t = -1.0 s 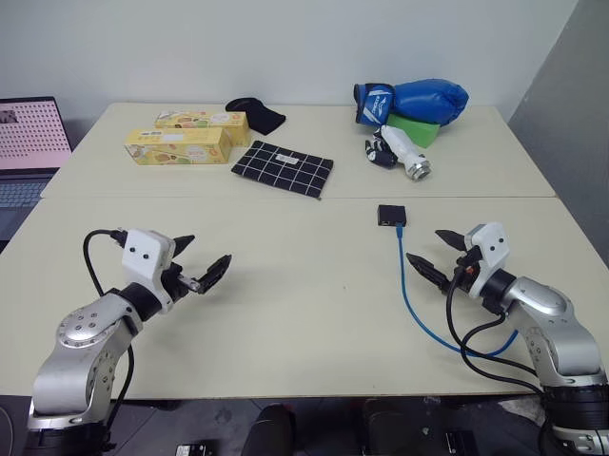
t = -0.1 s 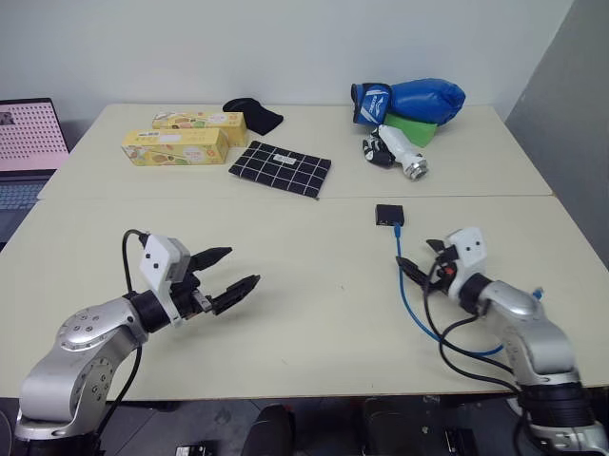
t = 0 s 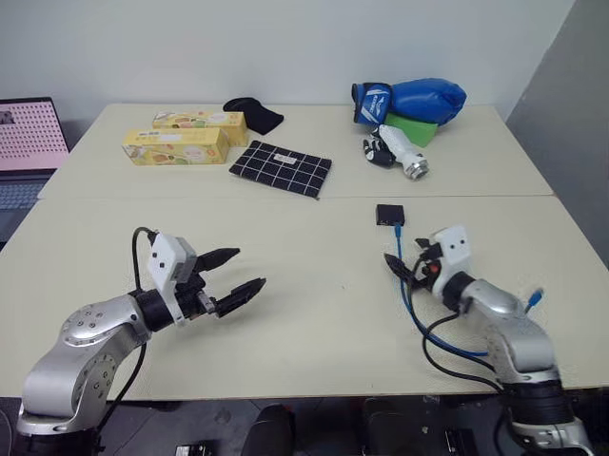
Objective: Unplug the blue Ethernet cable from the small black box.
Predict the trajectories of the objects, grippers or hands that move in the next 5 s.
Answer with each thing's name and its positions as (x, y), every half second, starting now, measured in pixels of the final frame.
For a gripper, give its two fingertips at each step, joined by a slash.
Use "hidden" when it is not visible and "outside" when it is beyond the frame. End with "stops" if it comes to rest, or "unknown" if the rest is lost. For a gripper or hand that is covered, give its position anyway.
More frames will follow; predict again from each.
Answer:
small black box: (391, 215) (391, 215) (391, 215) (357, 218) (311, 269) (298, 276) (293, 278) (289, 281) stops
blue Ethernet cable: (455, 316) (455, 316) (455, 316) (447, 311) (442, 304) (437, 298) stops
left gripper: (240, 250)/(265, 279) (270, 242)/(288, 281) (276, 243)/(293, 282) (274, 255)/(291, 282) (284, 264)/(295, 284) (286, 264)/(297, 281) (291, 269)/(300, 283) (291, 275)/(296, 281) (292, 280)/(295, 287) stops
right gripper: (383, 253)/(415, 239) (378, 234)/(410, 231) (394, 233)/(402, 232) (377, 231)/(382, 225) (339, 259)/(338, 252) (328, 265)/(326, 256) (323, 267)/(321, 258) (321, 270)/(319, 260) (325, 283)/(324, 247) (308, 285)/(310, 258) (305, 285)/(307, 260)

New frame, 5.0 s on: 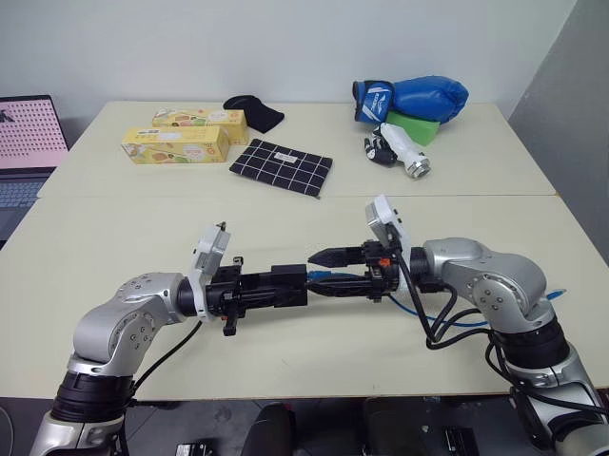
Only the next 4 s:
small black box: (289, 286) (289, 286) (289, 287) (285, 287) (264, 273) (253, 247) (169, 219) (169, 233) (168, 244)
blue Ethernet cable: (433, 300) (433, 300) (434, 302) (444, 301) (481, 287) (482, 291) stops
left gripper: (291, 282)/(294, 290) (291, 282)/(294, 290) (291, 283)/(294, 291) (287, 284)/(291, 291) (268, 271)/(273, 276) (256, 244)/(262, 250) (163, 215)/(177, 218) (155, 235)/(184, 237) (147, 258)/(188, 260)
right gripper: (305, 285)/(307, 260) (307, 283)/(309, 261) (309, 280)/(310, 273) (333, 273)/(334, 266) (412, 216)/(417, 211) (392, 211)/(415, 193) (307, 248)/(320, 207) (308, 263)/(318, 222) (318, 276)/(325, 235)

